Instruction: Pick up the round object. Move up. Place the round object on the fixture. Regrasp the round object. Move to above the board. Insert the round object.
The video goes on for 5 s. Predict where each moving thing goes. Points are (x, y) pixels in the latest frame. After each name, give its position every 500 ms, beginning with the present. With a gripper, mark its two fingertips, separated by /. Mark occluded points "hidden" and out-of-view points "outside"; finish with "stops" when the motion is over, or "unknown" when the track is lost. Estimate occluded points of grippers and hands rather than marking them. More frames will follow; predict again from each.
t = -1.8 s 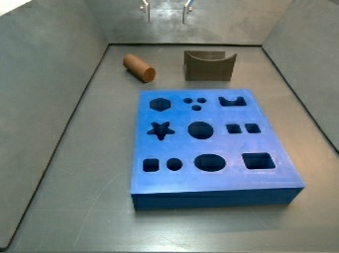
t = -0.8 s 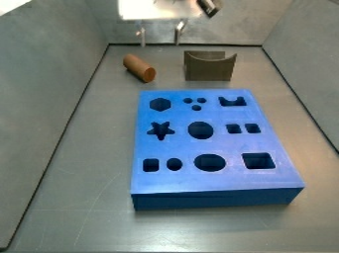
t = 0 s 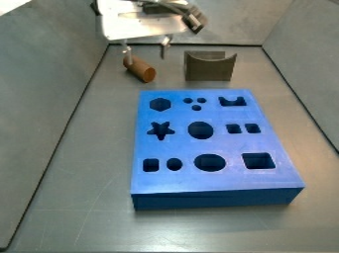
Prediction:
brown cylinder: (139, 68) (140, 68) (143, 68) (144, 68) (144, 58) (144, 49) (144, 36) (142, 12) (147, 6) (158, 7) (175, 7)
gripper: (163, 59)/(134, 64) (154, 64)/(126, 70) (148, 66)/(136, 69) (149, 66)/(136, 69) (151, 65)/(138, 67) (151, 54)/(138, 57) (150, 35)/(136, 38) (148, 13)/(133, 15) (155, 5)/(139, 7) (169, 6)/(152, 7) (186, 7)/(168, 7)

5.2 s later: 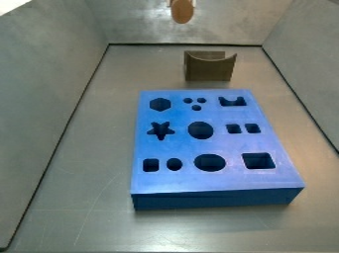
brown cylinder: (182, 7) (192, 4) (201, 2) (208, 5) (210, 22) (209, 45) (209, 54) stops
gripper: (191, 7)/(173, 7) (202, 5)/(185, 6) (209, 3)/(193, 3) (218, 3)/(202, 3) (217, 26)/(203, 25) (216, 48)/(203, 49) (217, 56)/(203, 56) (228, 45)/(197, 45) (233, 20)/(200, 21) (241, 1)/outside (246, 2)/outside

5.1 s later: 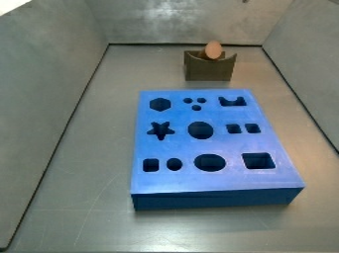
gripper: (245, 2)/outside (243, 3)/outside (242, 3)/outside (241, 2)/outside (240, 1)/outside outside outside outside outside (233, 1)/outside (226, 29)/(193, 28)

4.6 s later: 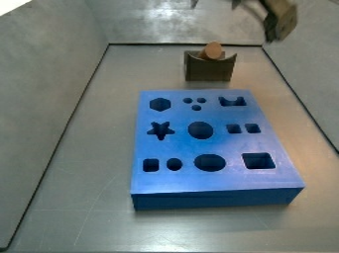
brown cylinder: (209, 54) (209, 54) (209, 54) hidden hidden (208, 26) (206, 12) hidden (194, 6) (186, 18) (175, 32)
gripper: (231, 8)/(195, 7) (225, 34)/(193, 33) (223, 51)/(192, 51) (223, 56)/(193, 57) (215, 55)/(201, 55) (216, 34)/(201, 35) (217, 10)/(201, 11) outside outside (192, 28)/(167, 27) (189, 34)/(163, 33)

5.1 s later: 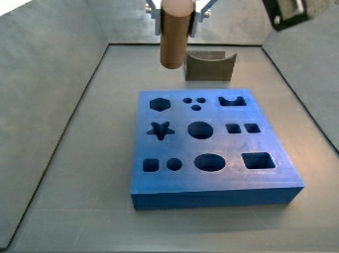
brown cylinder: (175, 33) (175, 37) (175, 39) (179, 38) (183, 38) (196, 42) (221, 52) (215, 71) (202, 90) (205, 93) (204, 98)
gripper: (189, 35)/(163, 33) (189, 38)/(163, 35) (189, 39)/(163, 36) (192, 38)/(166, 36) (200, 37)/(173, 34) (213, 40)/(185, 37) (240, 46)/(211, 45) (238, 67)/(211, 66) (217, 88)/(191, 87) (221, 90)/(195, 88) (219, 97)/(194, 95)

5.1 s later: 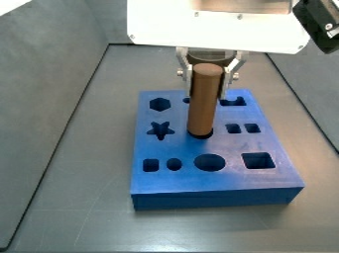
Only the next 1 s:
brown cylinder: (204, 99) (202, 105) (200, 110)
gripper: (219, 97)/(193, 95) (218, 100)/(193, 98) (216, 105)/(191, 104)

